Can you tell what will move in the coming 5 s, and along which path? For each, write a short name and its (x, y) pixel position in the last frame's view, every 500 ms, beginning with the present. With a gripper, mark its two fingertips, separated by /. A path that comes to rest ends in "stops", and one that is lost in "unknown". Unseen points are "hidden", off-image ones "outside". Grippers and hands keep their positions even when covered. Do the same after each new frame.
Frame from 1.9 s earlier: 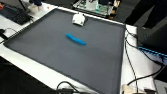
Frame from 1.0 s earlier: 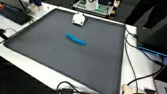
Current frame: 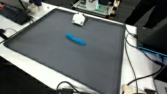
gripper: outside (81, 1)/(84, 4) (85, 6)/(86, 10) (84, 10)/(85, 15) (83, 14)/(83, 18) (82, 15)/(81, 20) (81, 16)/(80, 20) (81, 17)/(80, 21) (81, 18)/(80, 22) (81, 20)/(81, 22) (79, 21)/(79, 21)

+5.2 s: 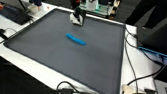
white dough scraper: (76, 19) (77, 20) (76, 19) (75, 18) (77, 15) (83, 24) (81, 32) (80, 37) (80, 39) (80, 40) (81, 40)
gripper: (79, 21)/(79, 21) (80, 21)/(79, 23) (80, 22)/(80, 22) (78, 21)/(78, 21) (82, 18)/(82, 19) (87, 25)/(88, 25) (84, 31)/(85, 32) (82, 35)/(82, 35) (82, 36)/(82, 36) stops

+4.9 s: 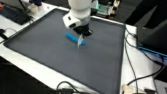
white dough scraper: (81, 40) (81, 40) (81, 38) (82, 36) (83, 37) (81, 36) (79, 35) (77, 35) (77, 36) (77, 37) (78, 38)
gripper: (83, 37)/(83, 37) (83, 37)/(83, 38) (83, 35)/(84, 35) (85, 33)/(85, 34) (86, 35)/(86, 35) (86, 36)/(86, 36) (83, 35)/(83, 35) (79, 34)/(79, 34) (79, 34)/(80, 34) stops

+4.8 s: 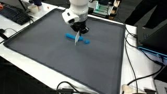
white dough scraper: (78, 38) (78, 37) (79, 37) (78, 37) (75, 35) (72, 34) (72, 35) (73, 36) (73, 36) (75, 36) (76, 37)
gripper: (79, 35)/(80, 35) (80, 35)/(80, 35) (81, 35)/(82, 35) (82, 34)/(82, 35) (79, 33)/(80, 33) (75, 32)/(75, 32) (75, 33)/(75, 33) (75, 34)/(76, 34) (75, 34)/(76, 34) (77, 34)/(77, 34) (79, 34)/(79, 34)

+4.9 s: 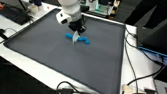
white dough scraper: (76, 37) (72, 35) (67, 33) (66, 33) (67, 34) (68, 35) (68, 35) (69, 33) (69, 31) (70, 25) (72, 16)
gripper: (79, 34)/(79, 35) (77, 33)/(77, 33) (71, 31)/(71, 31) (70, 32)/(70, 32) (71, 32)/(71, 32) (71, 33)/(71, 33) (71, 33)/(72, 33) (73, 33)/(74, 33) (74, 32)/(74, 32) (74, 23)/(74, 23) (77, 16)/(77, 17)

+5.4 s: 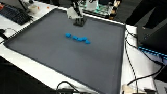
white dough scraper: (75, 13) (76, 15) (77, 17) (77, 19) (77, 20) (77, 20) (76, 20) (76, 20) (76, 21) (77, 20) (78, 20)
gripper: (79, 15)/(79, 15) (81, 17)/(81, 17) (80, 20)/(80, 21) (81, 22)/(80, 22) (80, 22)/(80, 23) (80, 23)/(80, 23) (81, 22)/(80, 24) (81, 21)/(79, 24) (79, 21)/(79, 23) (78, 20)/(77, 21) (78, 17)/(78, 20)

